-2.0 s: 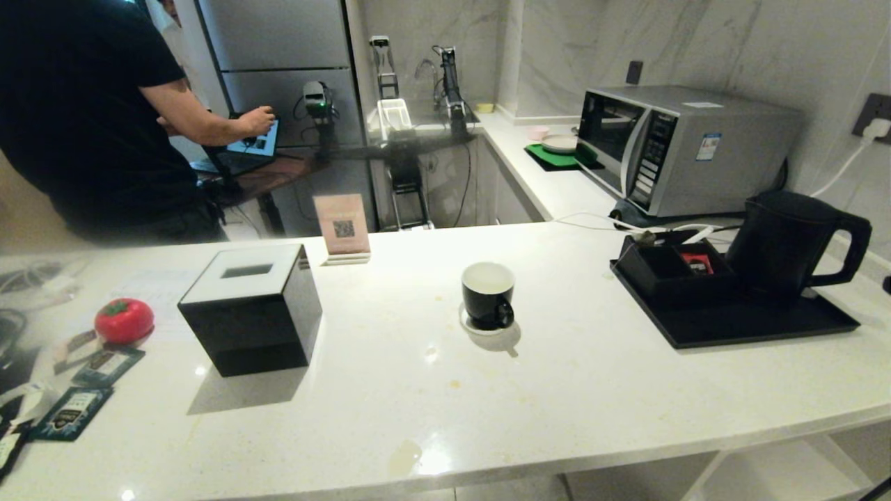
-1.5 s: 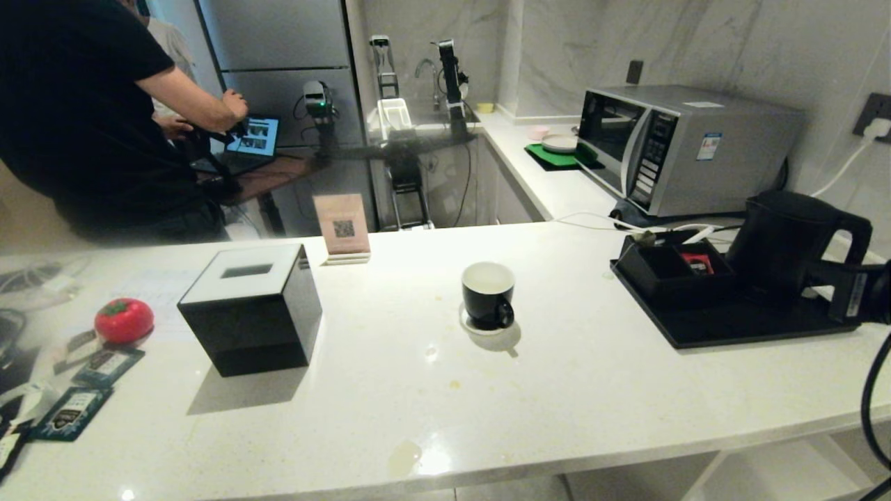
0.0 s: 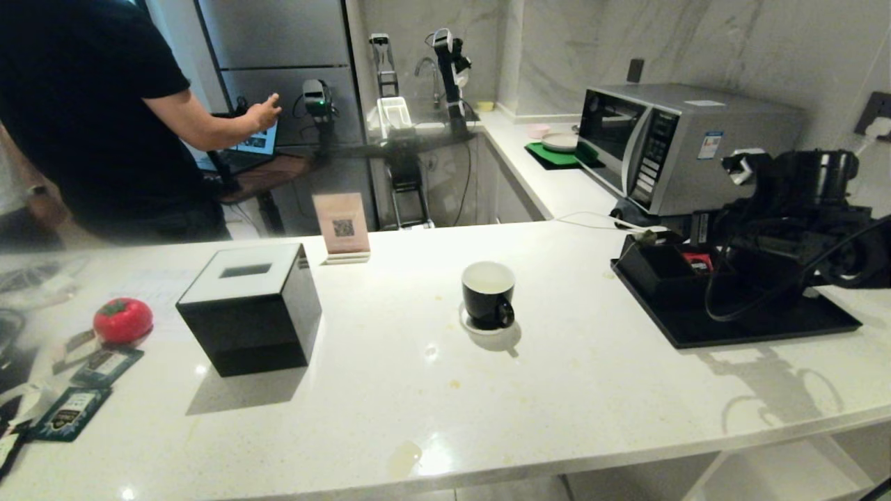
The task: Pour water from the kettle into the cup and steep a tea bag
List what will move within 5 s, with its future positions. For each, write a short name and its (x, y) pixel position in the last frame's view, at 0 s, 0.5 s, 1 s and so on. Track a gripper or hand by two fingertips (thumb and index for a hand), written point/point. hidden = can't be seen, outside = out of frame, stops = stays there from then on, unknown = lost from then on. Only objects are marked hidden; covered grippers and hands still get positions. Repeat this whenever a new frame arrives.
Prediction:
hand on the left: outside (214, 110)/(224, 117) (220, 109)/(228, 116) (223, 110)/(232, 117) (220, 111)/(227, 118) (202, 113)/(206, 122) (206, 116)/(208, 127) (215, 119)/(217, 130) (228, 55)/(228, 46) (238, 20)/(237, 3) (244, 17)/(241, 2)
hand on the right: (274, 95)/(280, 107) (289, 103)/(296, 116) (297, 108)/(305, 122) (302, 109)/(308, 123) (298, 105)/(304, 119) (277, 95)/(284, 107) (279, 108)/(285, 119) (288, 121)/(293, 131) stops
robot's right gripper: (651, 212)/(699, 208) (631, 208)/(680, 204) (620, 213)/(668, 209) (619, 219)/(668, 216) (624, 220)/(663, 217) (643, 217)/(644, 217) (646, 211)/(647, 211) (646, 201)/(647, 201) (648, 190)/(649, 190) (645, 185)/(646, 184) (645, 179)/(646, 178)

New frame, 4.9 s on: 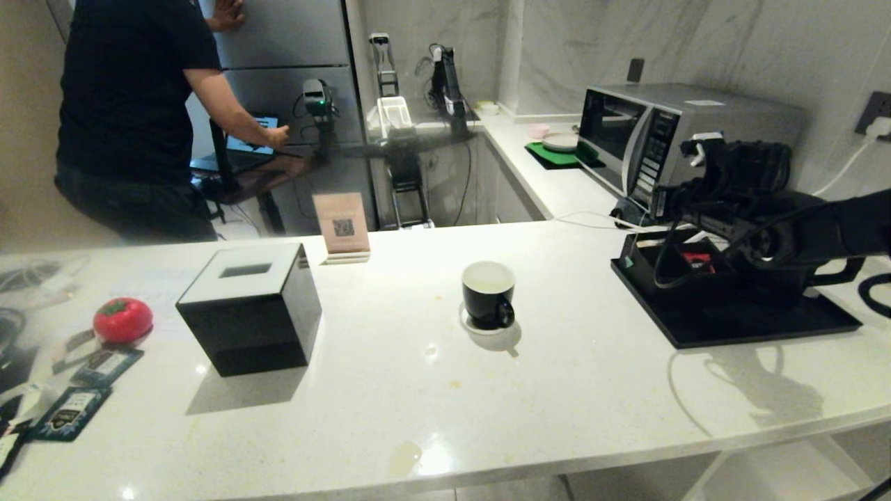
tea bag with green tag: (646, 238) (644, 220) (639, 203) (625, 187) (601, 164) (567, 148) (558, 146) (555, 152) (544, 166) (528, 172) (499, 188)
hand on the left: (244, 17)/(241, 1) (244, 18)/(241, 3) (242, 18)/(239, 3) (242, 18)/(239, 3) (243, 18)/(240, 3) (245, 18)/(242, 3) (235, 28)/(240, 17) outside outside (187, 135)/(194, 141) outside
hand on the right: (287, 127)/(290, 136) (287, 127)/(290, 137) (292, 132)/(294, 142) (296, 137)/(296, 146) (297, 137)/(297, 147) (295, 130)/(297, 138) (282, 116)/(290, 122) (253, 97)/(263, 104) (226, 91)/(235, 102) (232, 92)/(241, 104) (259, 90)/(265, 100)
robot's right gripper: (645, 182)/(646, 182) (641, 170)/(642, 170) (635, 159)/(637, 159) (621, 140)/(623, 139) (605, 120)/(606, 120) (568, 112)/(570, 112) (554, 103)/(556, 103) (542, 113)/(544, 113) (524, 123)/(526, 123) (506, 126)/(508, 126) (472, 143)/(474, 142)

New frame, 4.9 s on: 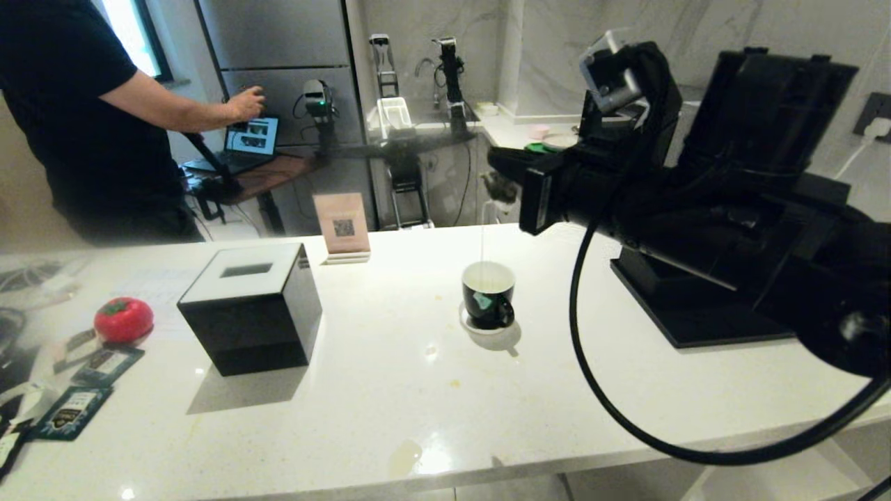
tea bag with green tag: (500, 186) (491, 195) (484, 203) (484, 208) (481, 209) (479, 202) (475, 181) (471, 169) stops
hand on the right: (258, 88)/(265, 97) (265, 105)/(269, 117) (272, 120)/(275, 134) (279, 128)/(284, 142) (282, 122)/(287, 136) (283, 120)/(290, 133) (285, 119)/(292, 131) (285, 118)/(294, 129) (284, 116)/(293, 128) (278, 107)/(288, 120) (269, 93)/(278, 105)
robot's left gripper: outside outside outside outside outside (37, 483)/(40, 484) (108, 371)/(110, 372) (220, 324)/(221, 325) (315, 297)/(317, 298) (339, 291)/(363, 307) (363, 279)/(407, 311)
robot's right gripper: (475, 141)/(477, 140) (458, 154)/(460, 153) (457, 159)/(459, 158) (458, 164)/(459, 163) (455, 167)/(457, 166) (456, 159)/(457, 158) (451, 137)/(453, 136) (445, 124)/(447, 124) stops

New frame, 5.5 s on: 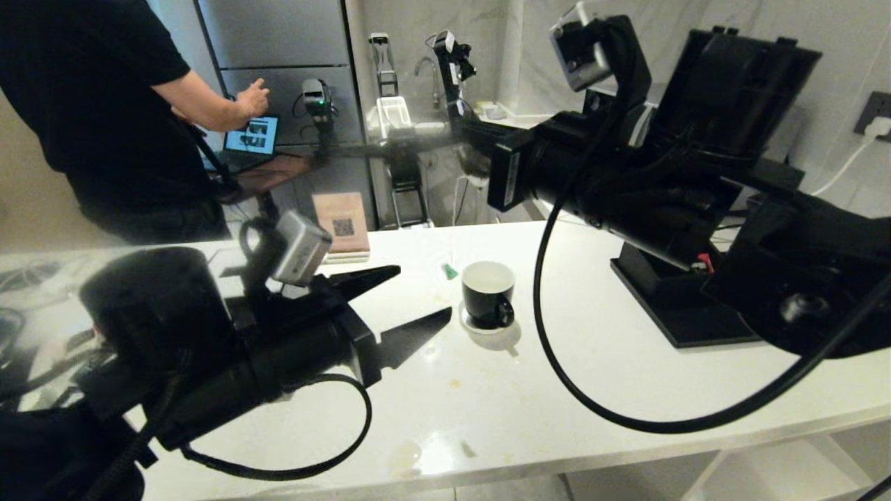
hand on the left: outside outside outside outside outside (206, 145)/(213, 145) outside (213, 136)/(226, 131) (213, 136)/(226, 128) outside outside
hand on the right: (260, 79)/(269, 90) (234, 95)/(244, 103) (224, 123)/(225, 134) (221, 135)/(216, 146) (226, 154)/(223, 165) (236, 158)/(237, 168) (244, 147)/(246, 157) (258, 160)/(259, 172) (267, 180)/(265, 196) (265, 200)/(263, 217) (261, 223)/(264, 237)
robot's left gripper: (402, 271)/(454, 310) (428, 280)/(483, 324) (432, 260)/(489, 297) (429, 250)/(485, 283) (433, 245)/(489, 277) (437, 231)/(494, 262) (440, 244)/(496, 277) (441, 248)/(497, 282) (449, 253)/(491, 279) (468, 263)/(469, 264) (467, 263)/(469, 264)

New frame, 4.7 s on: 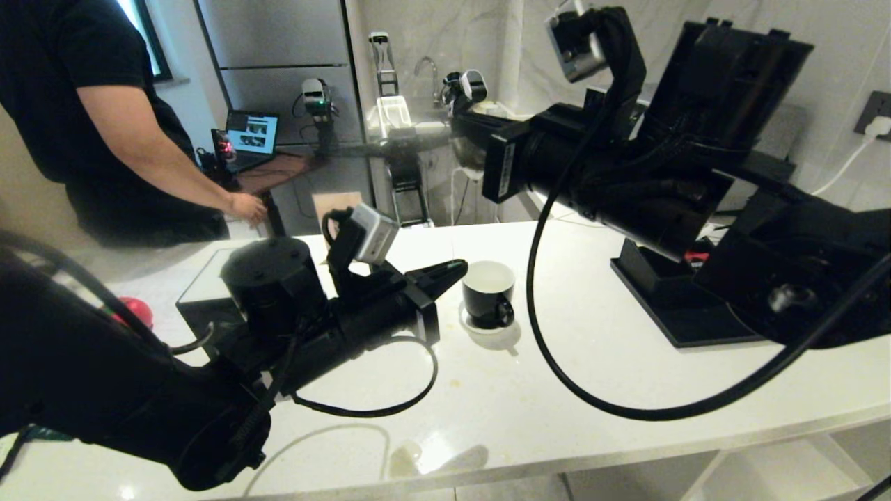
tea bag with green tag: (468, 154) (468, 157) (471, 171) (482, 187) (494, 204) (502, 219) (505, 226) (510, 224) (513, 232) (516, 240) (513, 253)
hand on the left: outside outside (191, 145)/(196, 139) (201, 142)/(208, 136) (211, 140)/(220, 132) (217, 138)/(228, 129) (217, 138)/(229, 130) (218, 136)/(229, 129) (215, 128)/(228, 121) (213, 121)/(227, 114) outside
hand on the right: (263, 207)/(262, 224) (259, 230)/(264, 242) (245, 232)/(248, 245) (244, 231)/(247, 244) (243, 229)/(246, 243) (242, 228)/(245, 242) (242, 228)/(245, 242) (243, 228)/(246, 242) (248, 229)/(252, 241) stops
robot's left gripper: (468, 263)/(469, 264) (467, 263)/(468, 264) (466, 260)/(467, 261) (463, 258)/(464, 259) (459, 261)/(460, 262) (458, 262)/(460, 263) (458, 264)/(459, 265) (455, 276)/(456, 277) (440, 283)/(441, 284) (436, 275)/(437, 276) (443, 272)/(445, 273)
robot's right gripper: (443, 104)/(445, 104) (443, 106)/(445, 105) (447, 124)/(449, 123) (466, 133)/(468, 133) (477, 164)/(479, 163) (484, 183)/(486, 183) (489, 194)/(490, 193) (495, 184)/(496, 184) (498, 185)/(500, 184) (499, 201)/(500, 201) (492, 219)/(494, 218)

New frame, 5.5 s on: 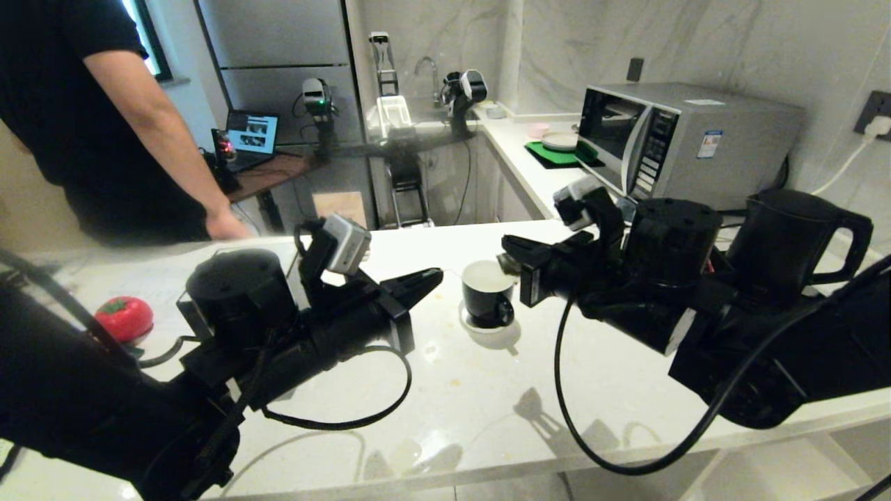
tea bag with green tag: (510, 264) (513, 278) (517, 291) (494, 315) (419, 336) hidden (457, 354) (379, 379) (447, 345) (483, 322) (489, 315)
hand on the left: outside outside outside outside (239, 153)/(245, 150) (242, 157)/(247, 157) outside (227, 150)/(234, 159) (231, 154)/(236, 169) (232, 161)/(237, 178) (232, 166)/(237, 182)
robot's left gripper: (443, 272)/(444, 273) (443, 273)/(444, 274) (441, 272)/(443, 273) (441, 270)/(442, 271) (438, 270)/(440, 271) (433, 276)/(435, 277) (432, 281)/(433, 282) (427, 298)/(428, 299) stops
robot's right gripper: (491, 231)/(492, 230) (483, 233)/(504, 223) (473, 233)/(517, 213) (492, 211)/(547, 189) (564, 180)/(631, 164) (612, 179)/(684, 167) (670, 183)/(685, 181) (747, 227)/(749, 227) (890, 332)/outside outside (889, 493)/outside

